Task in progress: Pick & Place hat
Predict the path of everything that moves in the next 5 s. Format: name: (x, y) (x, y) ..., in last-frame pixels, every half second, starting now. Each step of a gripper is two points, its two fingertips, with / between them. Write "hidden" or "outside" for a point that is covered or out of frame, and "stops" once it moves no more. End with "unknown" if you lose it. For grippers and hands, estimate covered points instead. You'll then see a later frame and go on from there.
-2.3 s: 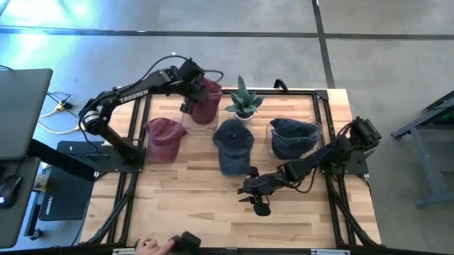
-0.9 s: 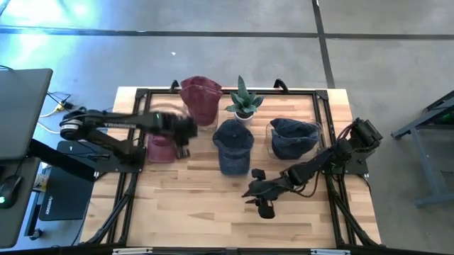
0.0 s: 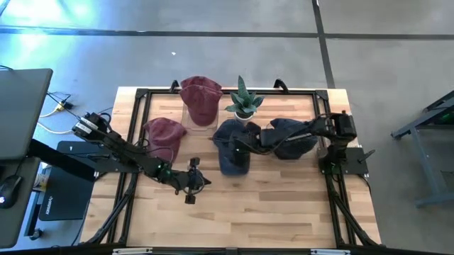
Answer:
navy blue baseball cap: (233, 147) (233, 183) (233, 183) (232, 184) (231, 186) (231, 197) (232, 207) (235, 210) (236, 212) (236, 218) (236, 222)
robot's left gripper: (211, 183)/(211, 183) (211, 190)/(211, 191) (212, 189)/(211, 189) (211, 189)/(211, 189) (214, 192)/(214, 192) (224, 171)/(224, 172) (231, 191)/(231, 191) (230, 183)/(230, 183) (236, 189)/(236, 189) (231, 217)/(231, 218) (228, 223)/(227, 223)
robot's right gripper: (236, 145)/(238, 140) (232, 188)/(232, 185) (241, 173)/(240, 163) (243, 169)/(243, 168) (237, 173)/(237, 173) (239, 194)/(239, 193) (239, 202)/(239, 202) (242, 206)/(242, 205) (240, 202)/(240, 202) (243, 207)/(241, 204) (251, 206)/(246, 192)

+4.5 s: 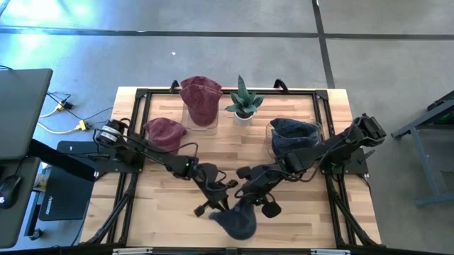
navy blue baseball cap: (236, 218) (236, 222) (237, 222) (237, 222) (238, 223) (239, 216) (241, 210) (242, 206) (245, 211) (237, 215) (238, 215)
robot's left gripper: (231, 217)/(231, 218) (228, 223)/(227, 223) (229, 221)/(229, 221) (225, 219)/(225, 219) (223, 213)/(222, 213) (220, 202)/(220, 202) (234, 191)/(227, 203) (234, 202)/(227, 213) (229, 214)/(228, 215) (227, 216)/(227, 216) (230, 212)/(230, 212)
robot's right gripper: (243, 207)/(241, 204) (251, 206)/(246, 192) (244, 205)/(234, 193) (249, 216)/(237, 205) (248, 219)/(240, 211) (242, 206)/(241, 205) (247, 199)/(247, 199) (247, 197)/(247, 197) (260, 214)/(259, 213) (262, 214)/(254, 202) (269, 222)/(257, 213)

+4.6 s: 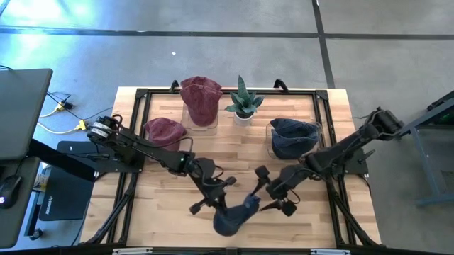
navy blue baseball cap: (235, 216) (239, 215) (243, 213) (247, 214) (249, 215) (249, 216) (249, 216) (247, 215) (246, 214) (244, 212) (247, 215)
robot's left gripper: (228, 216)/(228, 216) (229, 212)/(229, 212) (229, 212)/(229, 212) (233, 210)/(230, 213) (245, 198)/(239, 209) (248, 211)/(240, 220) (240, 216)/(240, 216) (243, 213)/(243, 213) (240, 210)/(240, 210) (244, 205)/(240, 210) (243, 208)/(237, 214)
robot's right gripper: (260, 211)/(251, 197) (276, 226)/(263, 219) (261, 218)/(257, 213) (260, 218)/(260, 218) (259, 215)/(259, 214) (261, 216)/(260, 215) (265, 220)/(264, 219) (260, 222)/(254, 214) (263, 221)/(260, 217) (259, 213)/(258, 212) (260, 213)/(260, 212)

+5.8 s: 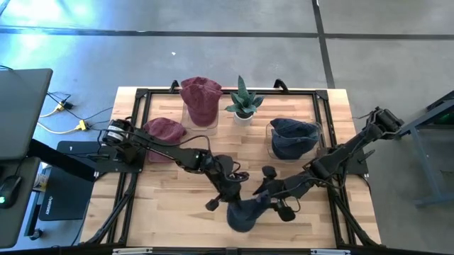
navy blue baseball cap: (246, 213) (249, 207) (257, 196) (279, 169) (280, 150) (281, 137) (282, 143) (282, 149) (284, 155) (284, 157) (287, 148)
robot's left gripper: (242, 210)/(242, 210) (244, 208)/(244, 208) (235, 190)/(231, 195) (222, 175)/(221, 179) (217, 172)/(216, 174) (217, 173)/(217, 175) (218, 173)/(217, 175) (217, 178)/(217, 180) stops
robot's right gripper: (258, 209)/(254, 196) (257, 210)/(254, 204) (261, 200)/(261, 200) (284, 162)/(284, 162) (287, 138)/(287, 138) (287, 125)/(287, 125) (287, 138)/(287, 138) (290, 142)/(290, 142) (295, 157)/(295, 157) (298, 165)/(298, 164) (301, 157)/(301, 157)

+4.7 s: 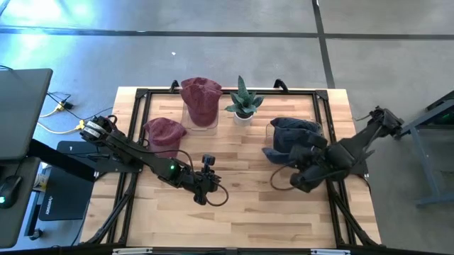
navy blue baseball cap: (283, 154) (290, 144) (294, 142) stops
robot's left gripper: (221, 178)/(220, 180) (222, 175)/(221, 178) (231, 168)/(231, 170) (233, 169)/(233, 172) (233, 172)/(233, 174) (234, 173)/(233, 175) (233, 177)/(233, 179) (233, 177)/(233, 179) (232, 181)/(232, 183) stops
robot's right gripper: (297, 159)/(297, 159) (297, 148)/(297, 148) (305, 151)/(305, 151) (306, 144)/(306, 144) (310, 144)/(310, 144) (301, 142)/(301, 141) (302, 150)/(305, 145) (296, 151)/(297, 145) (298, 159)/(299, 151) (311, 153)/(313, 149) (315, 151)/(315, 150)

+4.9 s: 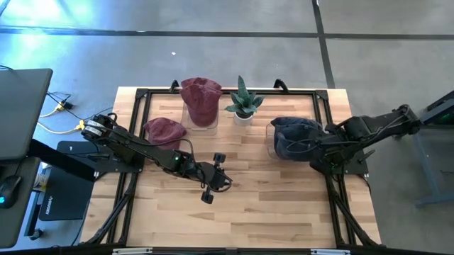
maroon baseball cap: (164, 140) (164, 140) (164, 140) (164, 140) (164, 140) (168, 145) (189, 172) (201, 188) (200, 190) (202, 188) (210, 187)
robot's left gripper: (232, 181)/(232, 183) (232, 181)/(232, 183) (230, 181)/(229, 183) (201, 177)/(200, 179) (159, 143)/(161, 144) (161, 133)/(161, 133) (193, 175)/(193, 175) (208, 176)/(208, 176) (217, 175)/(217, 176) (216, 169)/(215, 176) (212, 176)/(211, 181)
robot's right gripper: (316, 153)/(316, 153) (313, 146)/(314, 143) (293, 153)/(295, 145) (258, 184)/(258, 177) (229, 189)/(229, 183) (229, 190)/(228, 183) (230, 194)/(229, 187) (227, 188)/(228, 181) (221, 187)/(224, 179) (221, 186)/(221, 185) (223, 176)/(223, 176)

